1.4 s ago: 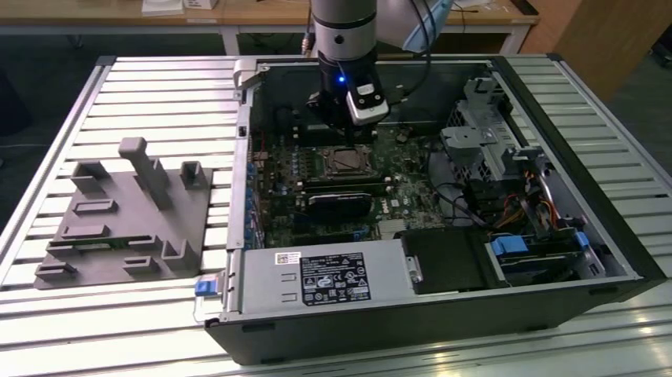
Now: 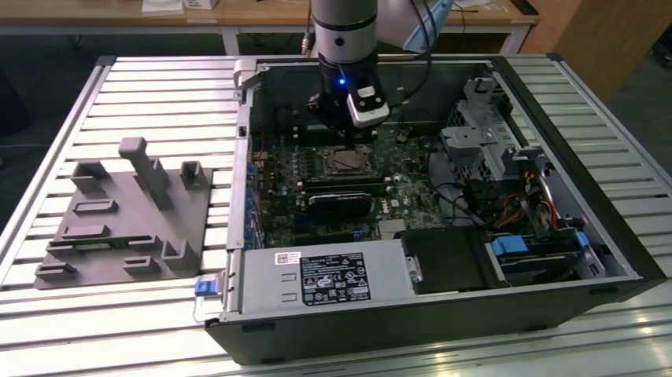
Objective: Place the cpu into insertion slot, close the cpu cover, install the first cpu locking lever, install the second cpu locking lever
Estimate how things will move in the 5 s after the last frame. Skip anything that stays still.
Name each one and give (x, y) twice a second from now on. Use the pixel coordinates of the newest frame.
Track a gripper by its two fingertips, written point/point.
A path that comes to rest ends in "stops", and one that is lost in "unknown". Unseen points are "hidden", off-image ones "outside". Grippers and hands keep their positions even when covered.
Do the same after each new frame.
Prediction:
gripper: (352, 151)/(351, 150) (352, 151)/(351, 151) (352, 152)/(351, 152) (352, 152)/(351, 152) (352, 154)/(352, 154) (353, 157)/(352, 157) (354, 160)/(353, 160) (354, 165)/(354, 165) (354, 168)/(353, 168) (350, 170)/(349, 170) (347, 172)/(346, 172)

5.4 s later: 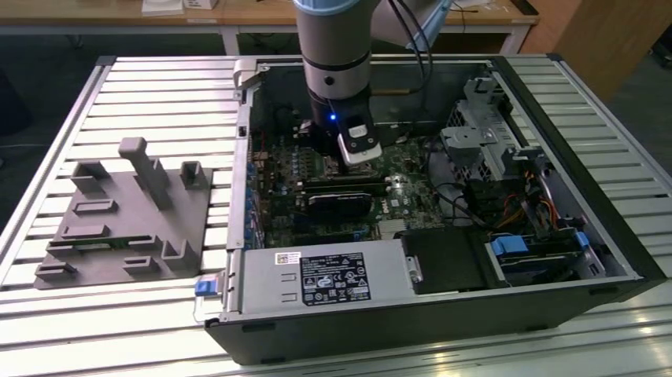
gripper: (345, 175)/(344, 175) (344, 178)/(343, 178) (343, 178)/(342, 178) (341, 177)/(341, 177) (340, 177)/(340, 177) (340, 178)/(339, 178) (337, 180)/(336, 180) (335, 180)/(334, 180) (333, 179)/(332, 179) (329, 179)/(329, 179) (326, 180)/(325, 180)

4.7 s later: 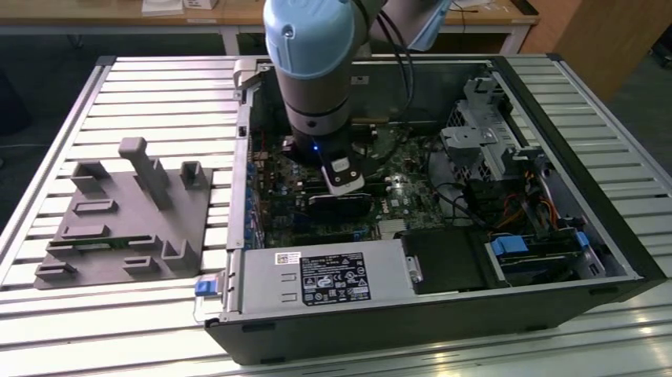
gripper: (328, 179)/(327, 179) (325, 180)/(324, 180) (324, 179)/(323, 179) (323, 179)/(322, 179) (322, 178)/(322, 178) (322, 178)/(322, 178) (322, 174)/(322, 174) (323, 168)/(322, 168) (323, 162)/(322, 162) stops

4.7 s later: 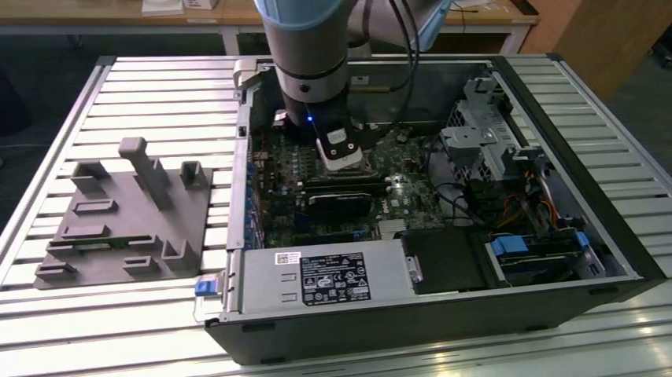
gripper: (325, 159)/(324, 159) (330, 161)/(329, 161) (336, 162)/(336, 162) (341, 163)/(340, 163) (342, 166)/(342, 166) (342, 170)/(341, 170) (341, 173)/(340, 172) (339, 174)/(338, 174) (337, 175)/(336, 175) stops

